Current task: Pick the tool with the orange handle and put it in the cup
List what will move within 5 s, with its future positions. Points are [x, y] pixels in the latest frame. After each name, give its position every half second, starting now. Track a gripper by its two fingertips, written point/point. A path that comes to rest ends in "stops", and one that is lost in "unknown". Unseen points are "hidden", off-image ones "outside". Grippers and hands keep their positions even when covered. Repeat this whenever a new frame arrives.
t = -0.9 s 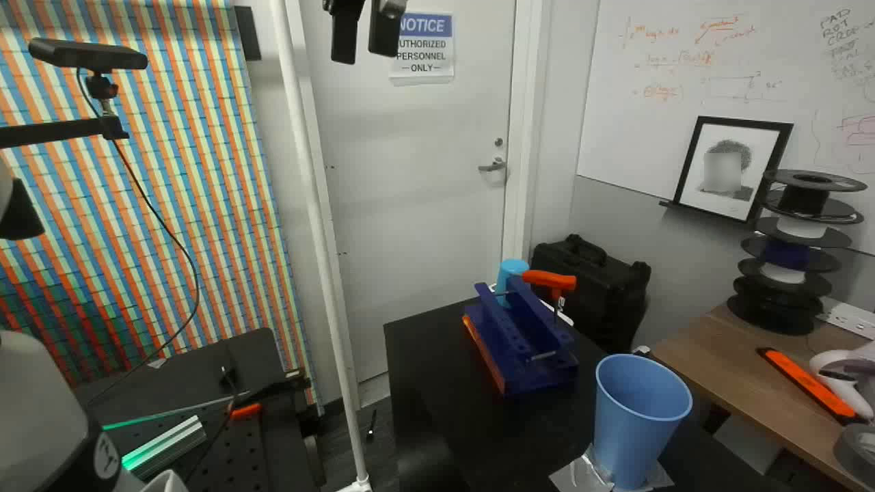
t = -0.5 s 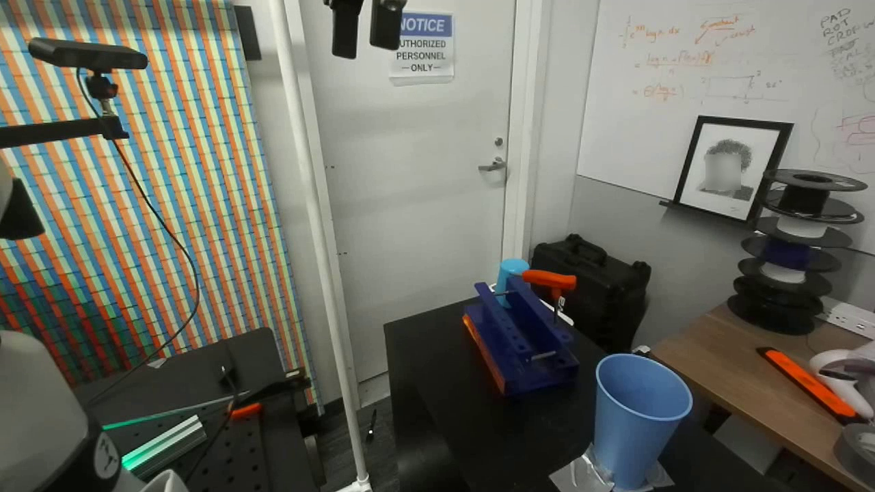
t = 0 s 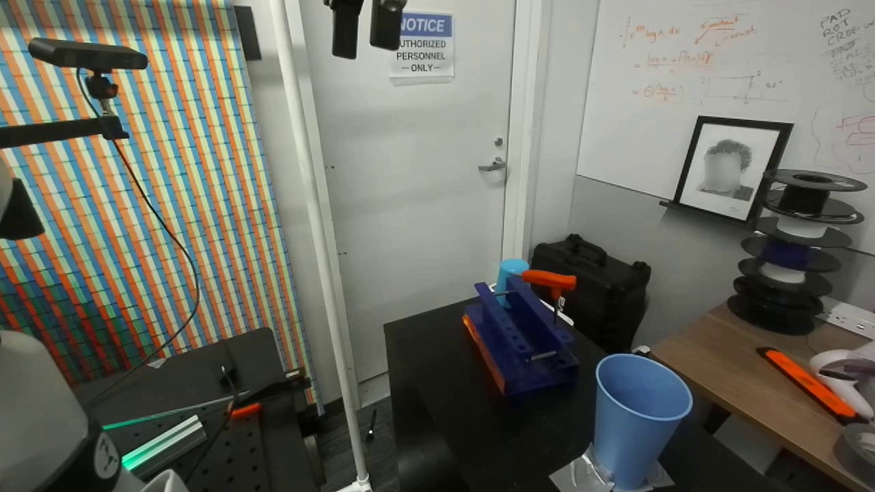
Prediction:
gripper: [386, 47]/[348, 58] [386, 49]/[347, 59] [368, 25]/[332, 38] [373, 0]/[336, 18] [371, 6]/[334, 23] [253, 22]/[252, 58] [302, 60]/[306, 88] [421, 187]/[425, 182] [488, 261]/[504, 239] [533, 295]/[562, 264] [537, 263]/[562, 235]

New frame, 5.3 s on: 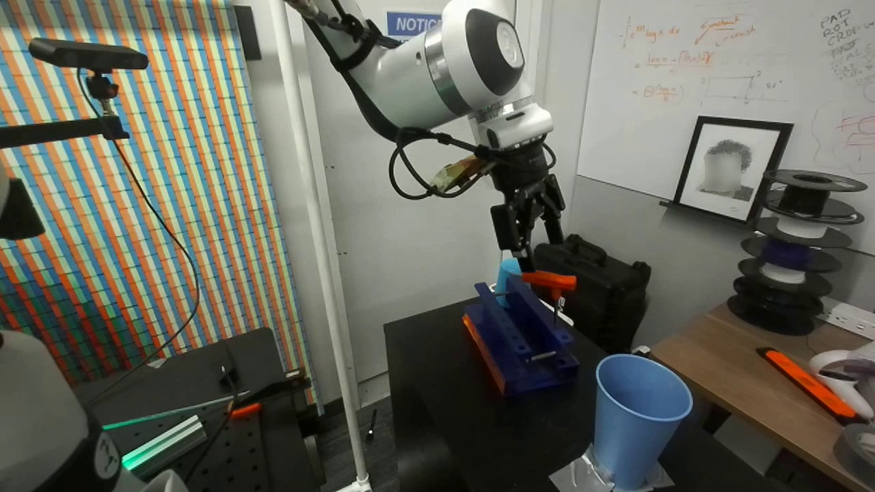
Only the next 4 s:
orange-handled T hex key: [551, 297] [551, 297] [550, 298] [548, 303] [552, 275] [566, 221] [595, 229] [618, 290] [608, 347]
gripper: [531, 270]/[556, 244] [520, 303]/[547, 278] [548, 314]/[569, 293] [555, 307]/[560, 301] [564, 285]/[568, 279] [565, 206]/[570, 199] [620, 230]/[626, 221] [639, 302]/[644, 292] [616, 347]/[625, 333]

